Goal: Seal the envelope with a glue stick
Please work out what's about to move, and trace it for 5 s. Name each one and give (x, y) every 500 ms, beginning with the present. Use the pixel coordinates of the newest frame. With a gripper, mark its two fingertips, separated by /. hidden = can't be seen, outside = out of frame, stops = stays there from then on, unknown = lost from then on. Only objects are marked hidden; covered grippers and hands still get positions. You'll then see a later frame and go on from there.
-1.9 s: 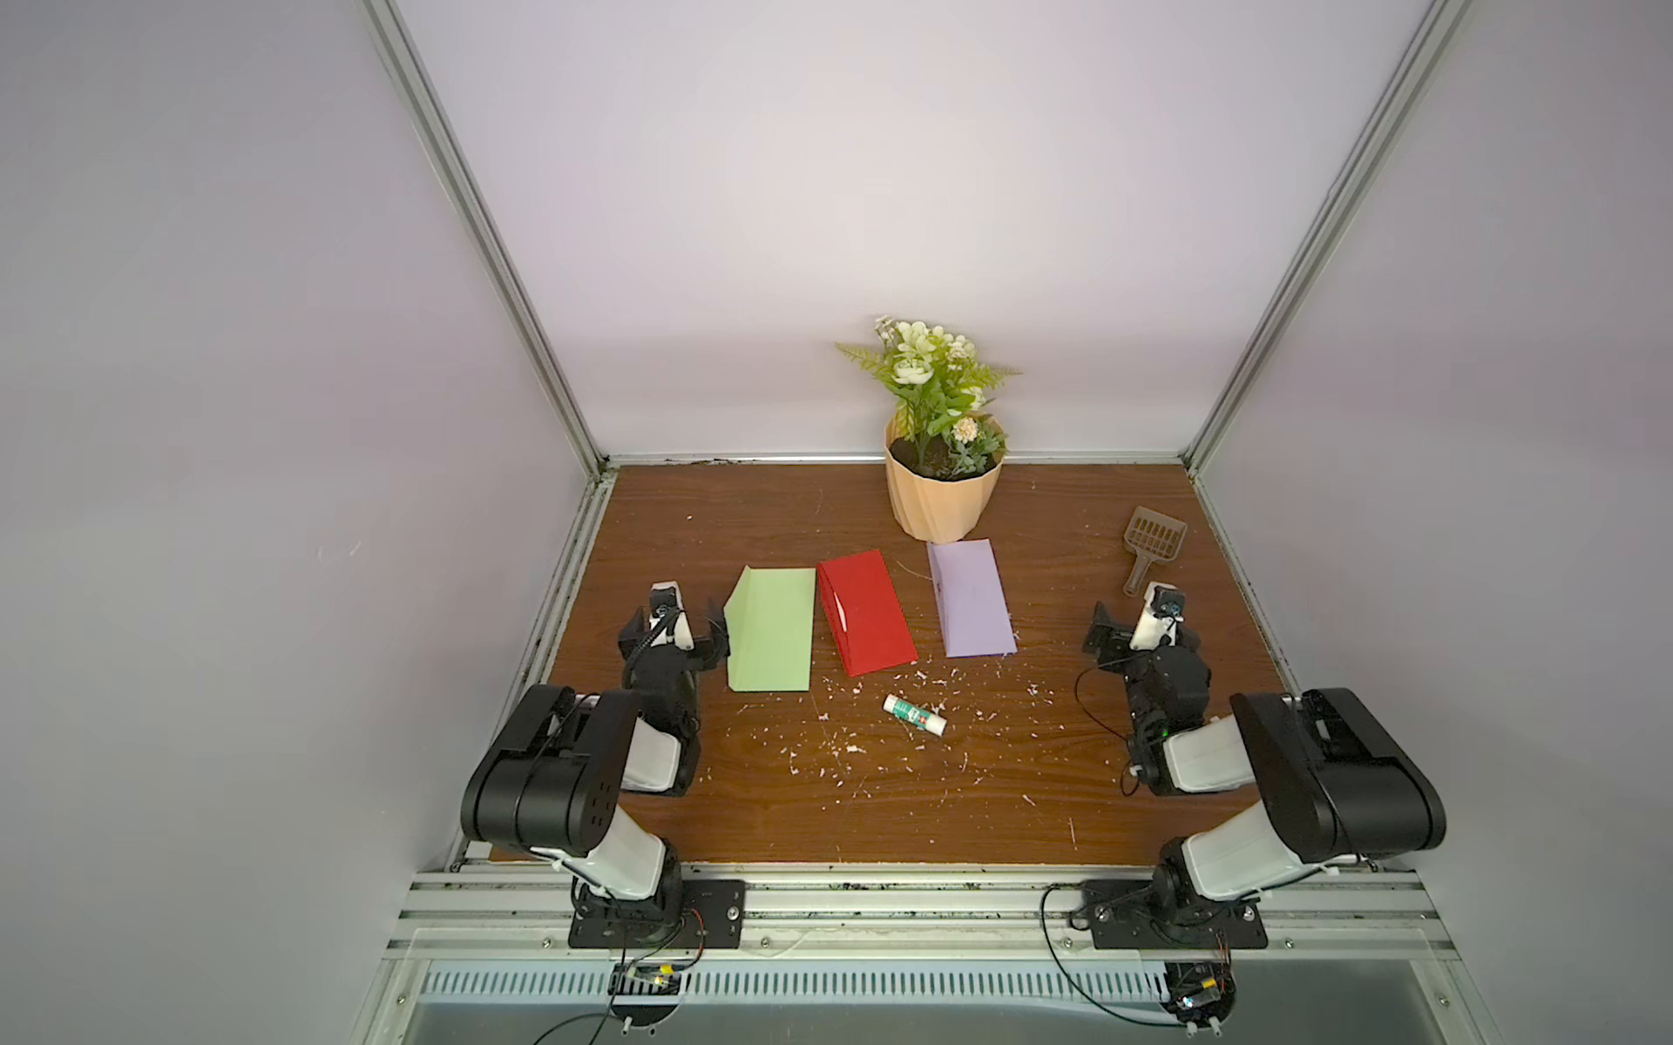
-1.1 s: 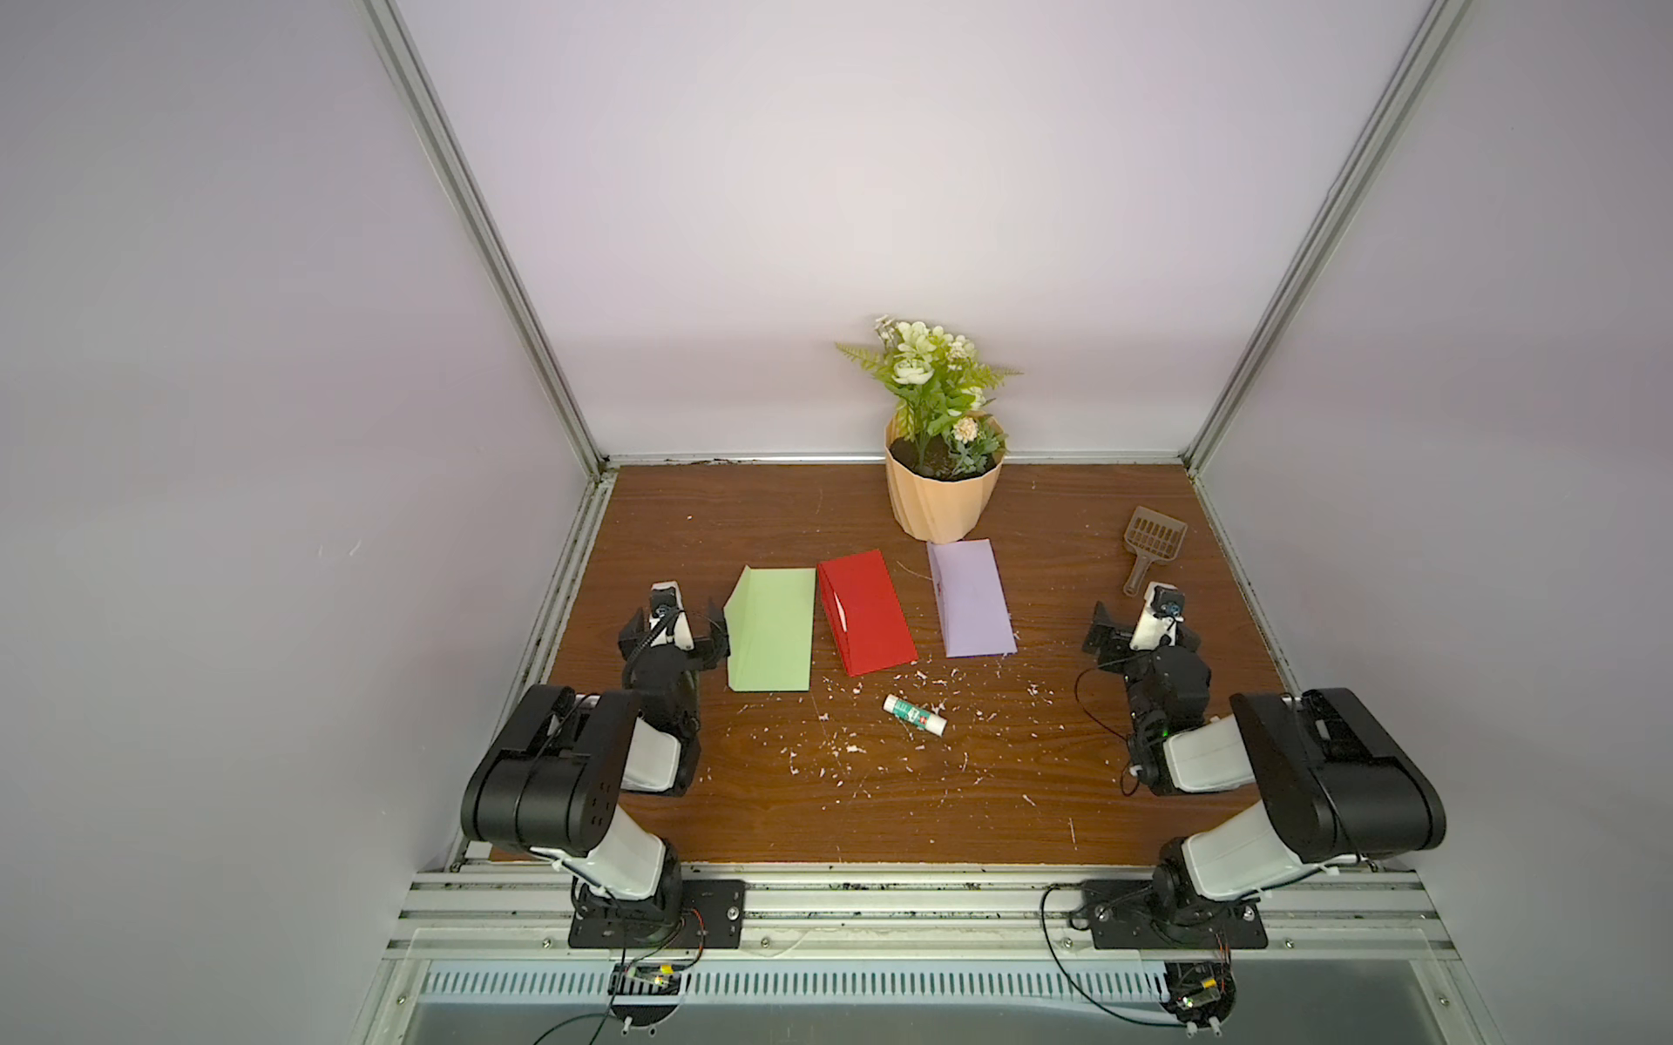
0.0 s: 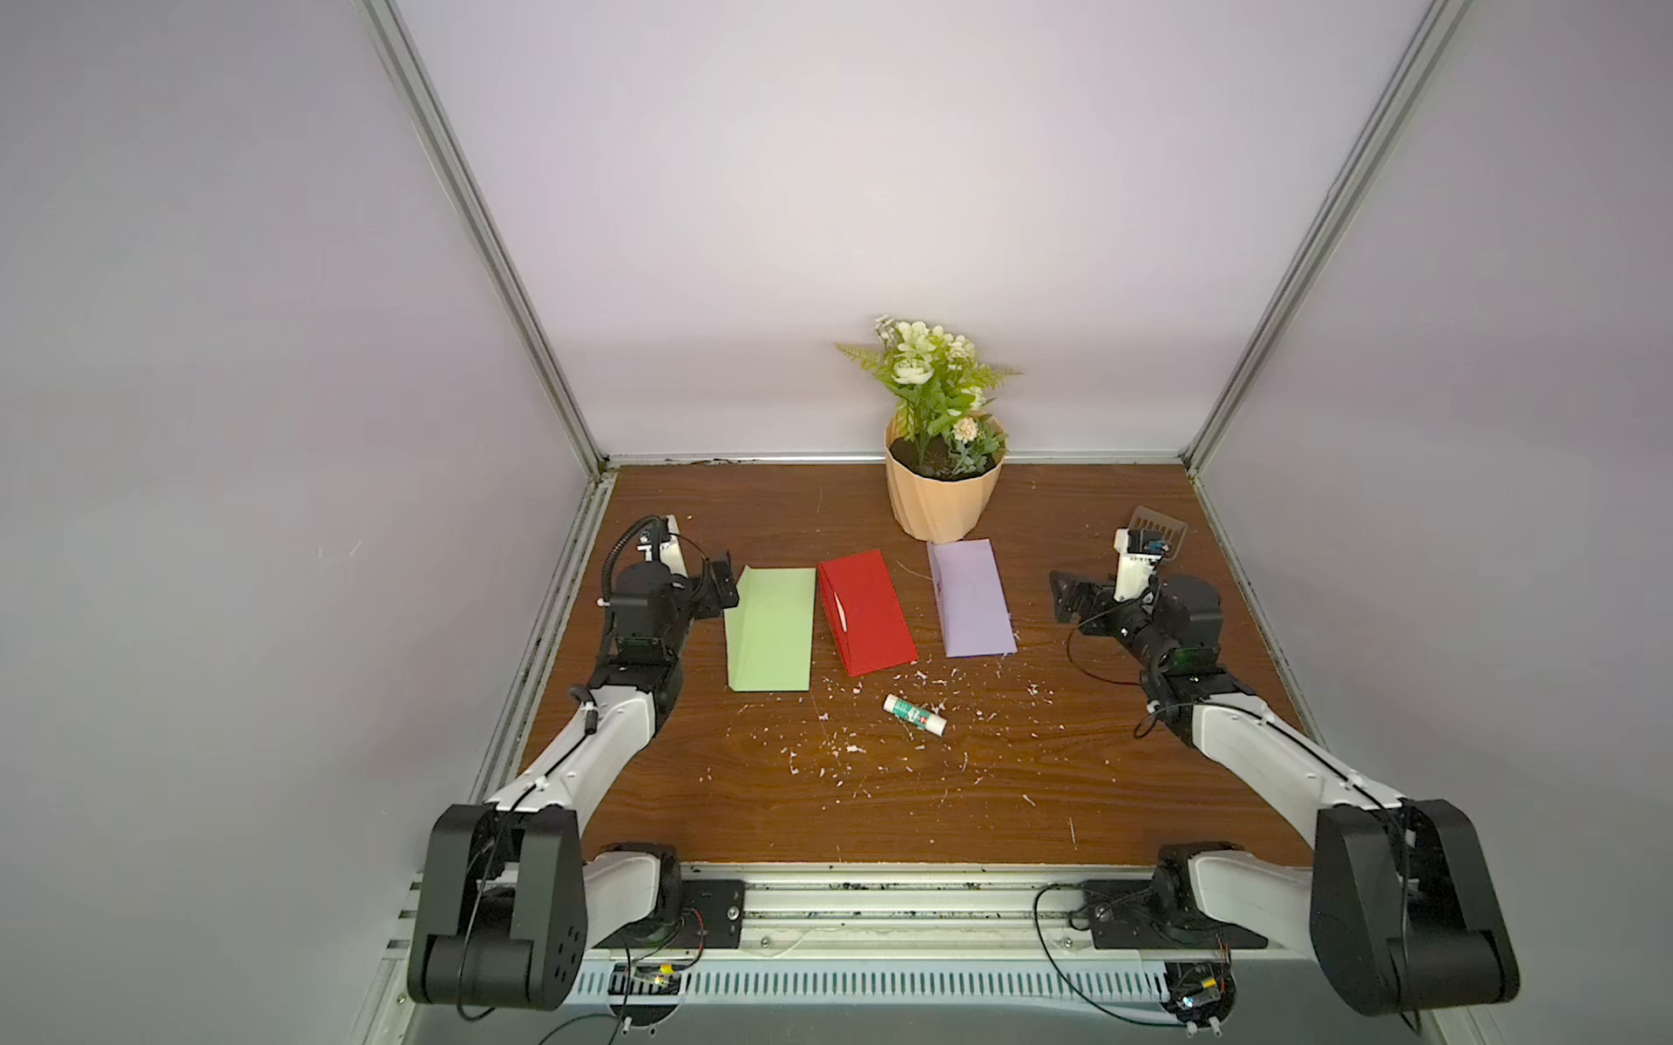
teal and white glue stick: (912, 713) (912, 713) hidden (912, 713) (910, 720) (944, 644) (954, 623) (959, 603) stops
white glue stick cap: (936, 724) (936, 724) (936, 724) (936, 724) (929, 735) (951, 667) (946, 641) (949, 619) stops
robot's left gripper: (663, 562)/(726, 554) (702, 614)/(760, 604) (709, 629)/(763, 616) (707, 630)/(762, 618) (707, 632)/(762, 619) (729, 617)/(781, 609) (852, 604)/(895, 616) (910, 616)/(946, 626) (947, 618)/(966, 623) stops
robot's right gripper: (1049, 570)/(1096, 572) (919, 678)/(953, 653) (866, 717)/(892, 683) (882, 724)/(901, 700) (887, 713)/(893, 706) (925, 626)/(933, 626) (952, 595)/(956, 599) (956, 578)/(959, 583) (955, 578)/(958, 582) (961, 574)/(964, 579) (964, 566)/(966, 570)

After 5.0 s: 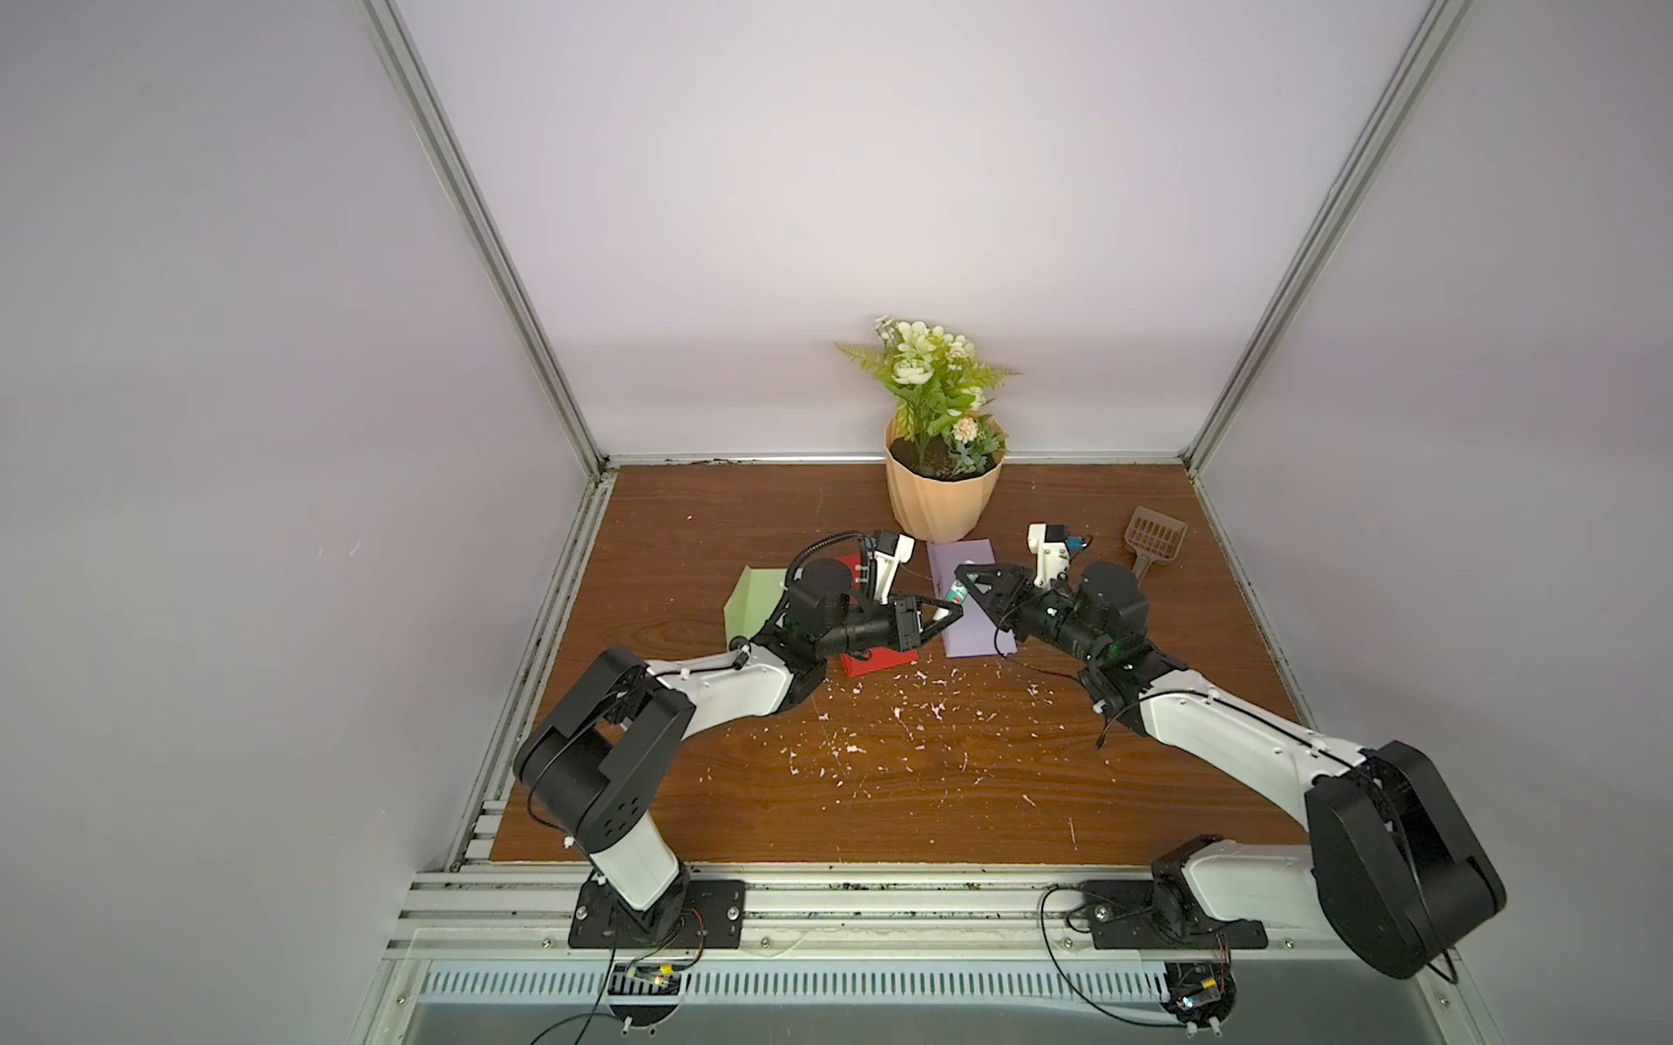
teal and white glue stick: (959, 593) (959, 598) (973, 601) (974, 603) (973, 603) (971, 603) (968, 603) (967, 603) (966, 607) (990, 590) (1024, 585)
white glue stick cap: (946, 609) (946, 617) (957, 622) (959, 624) (959, 624) (958, 624) (955, 624) (954, 624) (949, 631) (949, 643) (933, 670)
robot's left gripper: (956, 614)/(963, 615) (953, 621)/(961, 623) (961, 626)/(968, 629) (963, 632)/(971, 636) (962, 627)/(970, 630) (959, 624)/(968, 627) (951, 629)/(966, 637) (957, 631)/(964, 634) (953, 637)/(961, 640) (960, 655)/(967, 658) (935, 661)/(945, 665)
robot's right gripper: (964, 566)/(966, 570) (966, 571)/(967, 576) (975, 555)/(981, 568) (977, 542)/(990, 568) (951, 576)/(962, 596) (952, 586)/(954, 591) (952, 583)/(954, 588) (951, 582)/(953, 587) (954, 584)/(955, 589) (996, 548)/(997, 553) (1017, 557)/(1021, 561)

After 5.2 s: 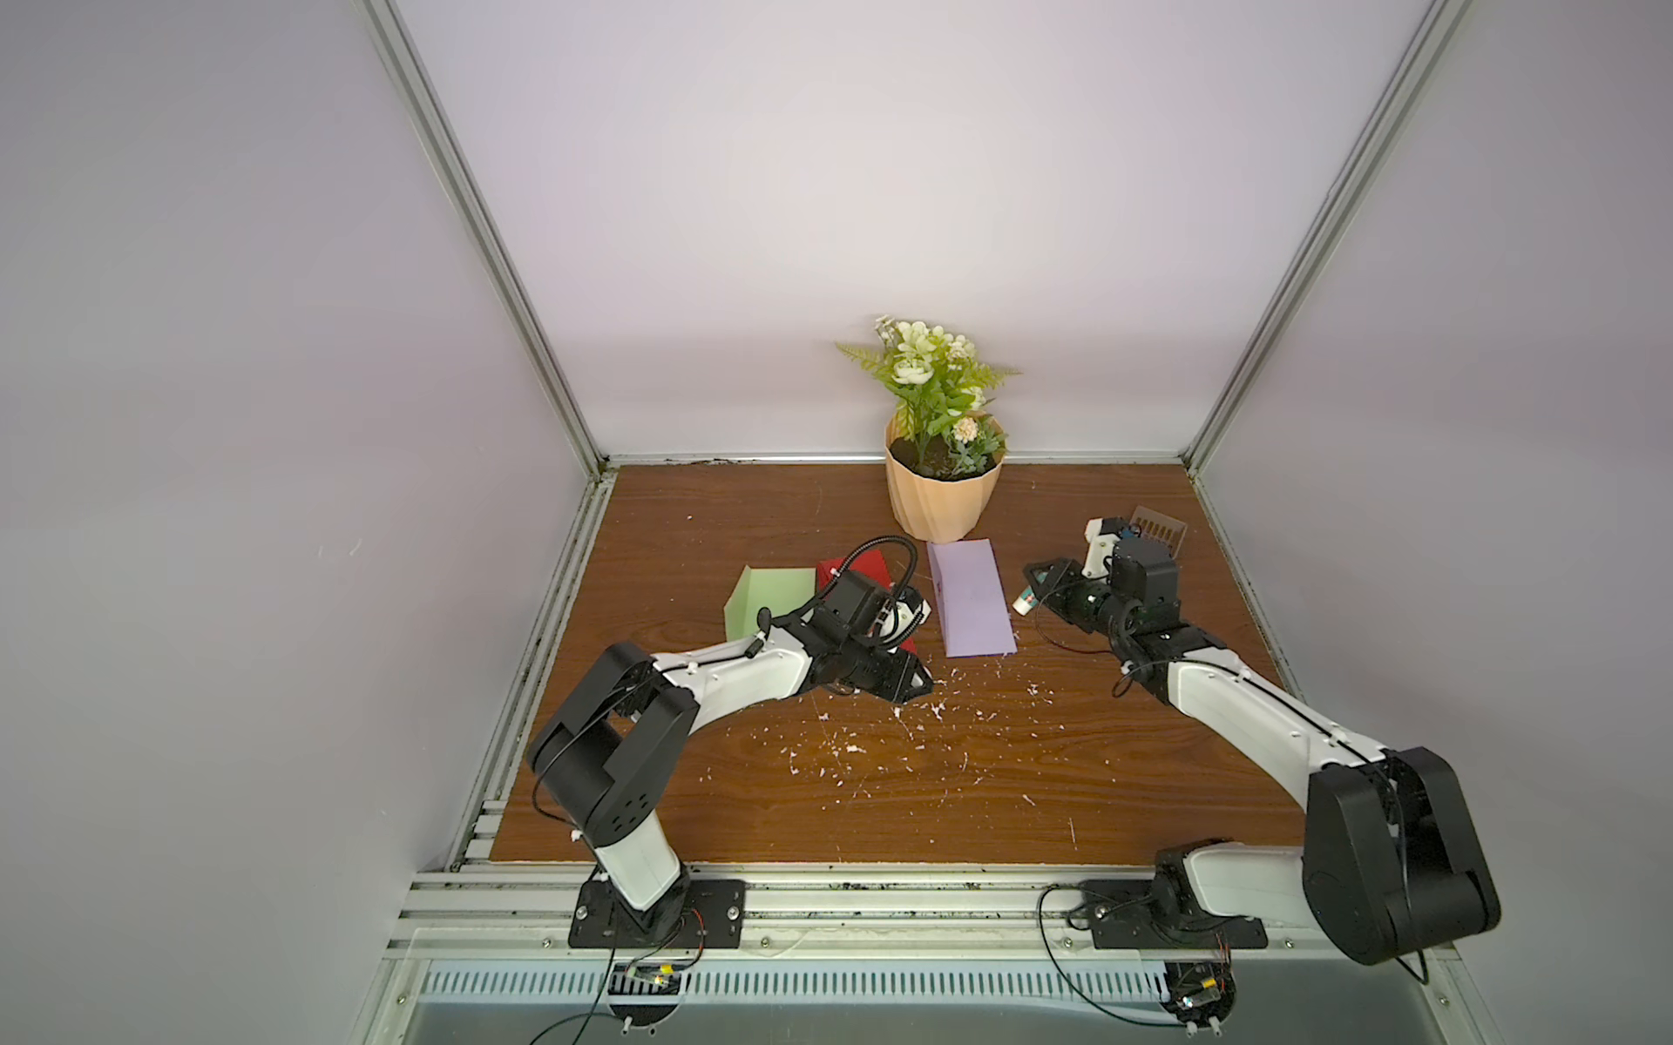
teal and white glue stick: (1035, 590) (1030, 595) (1025, 599) (1020, 603) (1017, 608) (1014, 611) (1012, 613) (996, 618) (977, 619) stops
white glue stick cap: (920, 684) (918, 705) (915, 726) (912, 747) stops
robot's left gripper: (922, 684)/(932, 689) (900, 741)/(912, 747) (891, 740)/(904, 746) (890, 737)/(917, 751) (889, 731)/(925, 750) (896, 729)/(931, 749) (905, 733)/(938, 755) (920, 679)/(964, 703) (946, 646)/(985, 666) (961, 639)/(981, 648) (963, 639)/(974, 645)
robot's right gripper: (1023, 565)/(1028, 570) (1010, 578)/(1016, 581) (1009, 578)/(1014, 581) (1008, 576)/(1013, 579) (1006, 580)/(1011, 583) (1000, 585)/(1005, 589) (999, 587)/(1004, 591) (979, 594)/(984, 597) (952, 606)/(956, 609) stops

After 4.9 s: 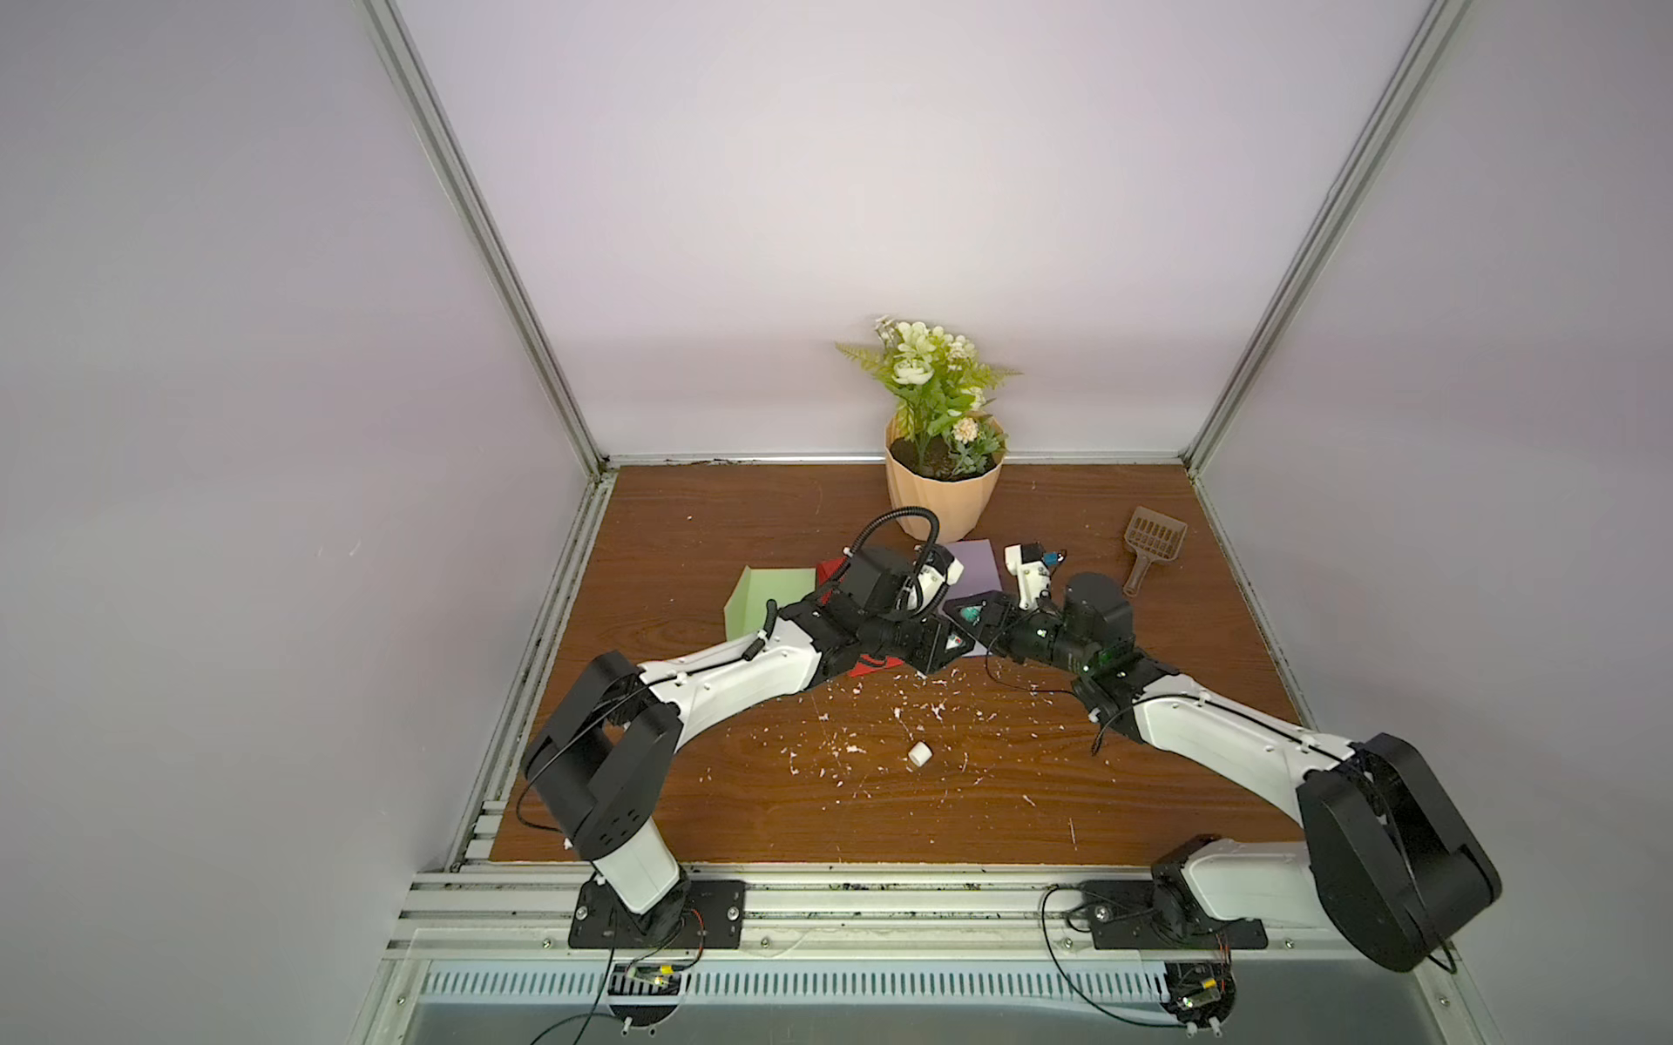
teal and white glue stick: (970, 619) (975, 622) (963, 617) (964, 609) (965, 617) (941, 593) (944, 593) (950, 598) (957, 603) (941, 590) (938, 594)
robot's left gripper: (963, 640)/(973, 645) (966, 647)/(976, 652) (962, 635)/(970, 640) (965, 635)/(972, 639) (961, 638)/(969, 642) (942, 618)/(953, 621) (940, 624)/(951, 628) (961, 634)/(968, 638) (961, 629)/(966, 633) (952, 627)/(960, 630) (937, 619)/(947, 621)
robot's right gripper: (942, 606)/(946, 609) (959, 578)/(971, 587) (959, 589)/(958, 594) (960, 583)/(956, 587) (958, 588)/(957, 590) (926, 567)/(930, 570) (920, 572)/(943, 579) (942, 577)/(945, 584) (951, 578)/(947, 582) (933, 572)/(934, 574) (920, 570)/(928, 571)

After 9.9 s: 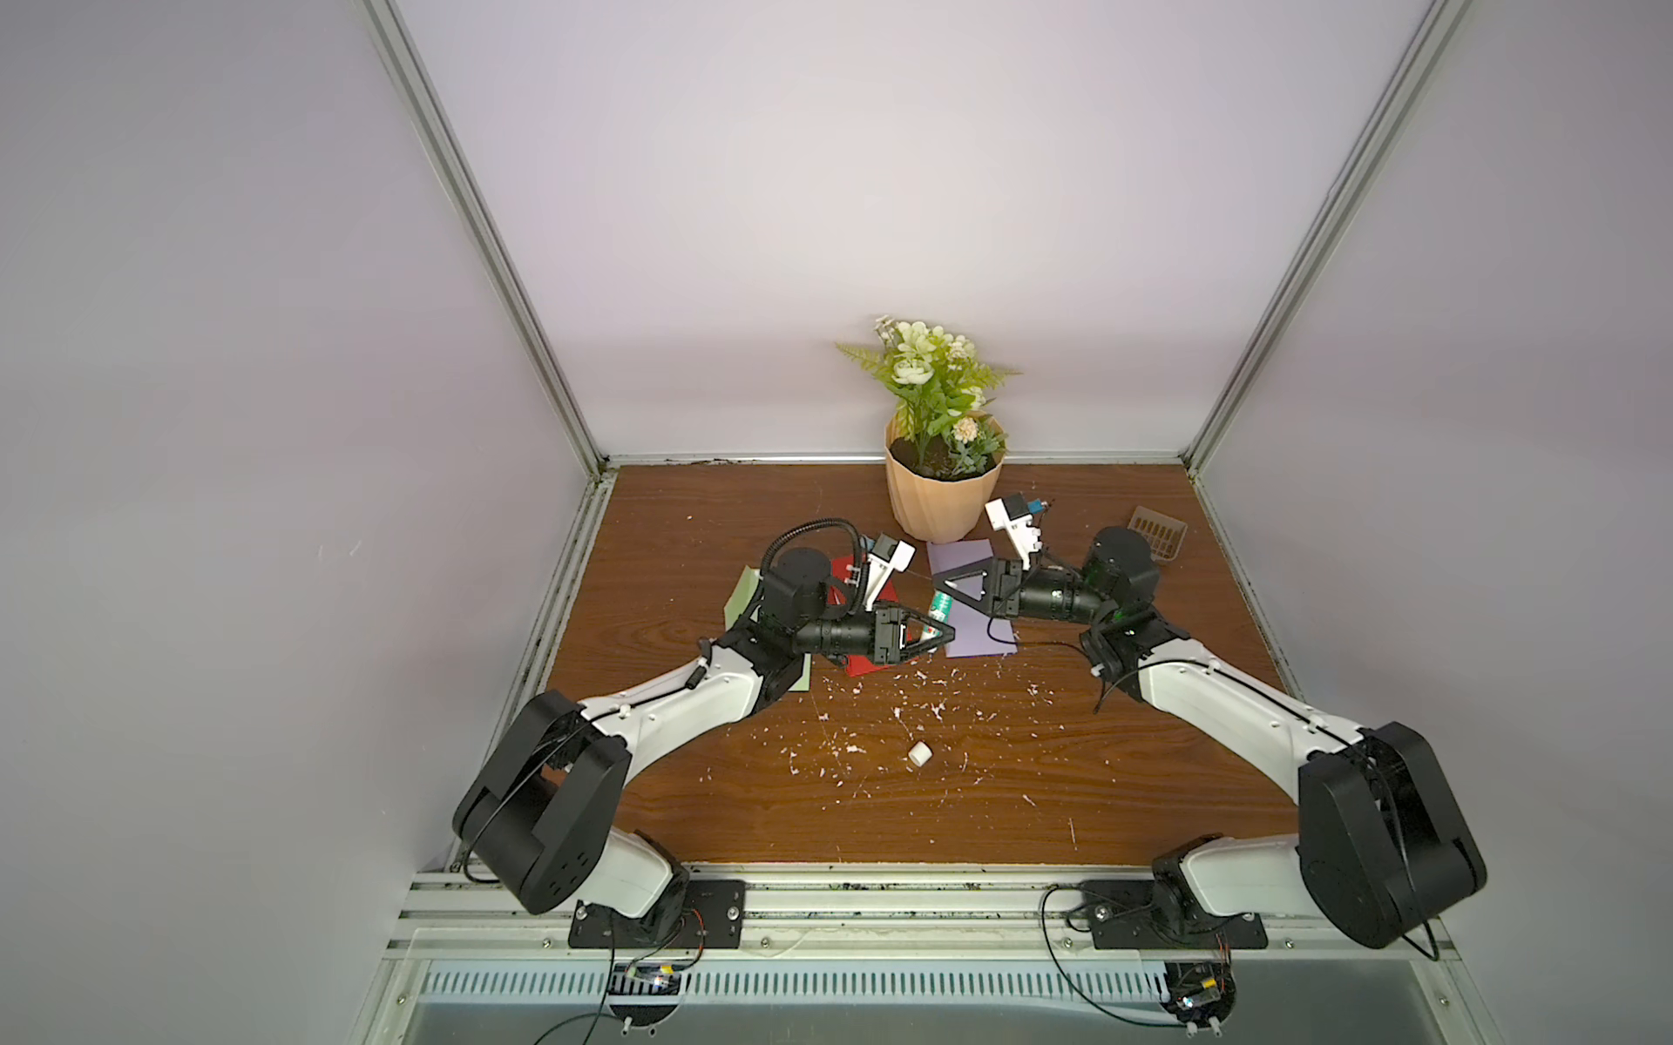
teal and white glue stick: (941, 606) (941, 609) (925, 601) (932, 607) (933, 611) (935, 605) (936, 603) (936, 602) (953, 601) (973, 597) (975, 590)
robot's left gripper: (947, 633)/(952, 635) (945, 636)/(951, 638) (927, 625)/(937, 627) (931, 633)/(942, 636) (935, 639)/(943, 641) (940, 631)/(947, 633) (942, 626)/(949, 629) (942, 624)/(949, 627) (913, 618)/(936, 622) (906, 604)/(938, 606) (925, 614)/(959, 628)
robot's right gripper: (936, 579)/(936, 582) (935, 583)/(935, 585) (912, 576)/(917, 578) (914, 584)/(927, 586) (920, 576)/(927, 579) (940, 578)/(943, 582) (928, 584)/(927, 589) (924, 593)/(924, 594) (934, 585)/(937, 586) (962, 583)/(968, 582) (956, 558)/(962, 557)

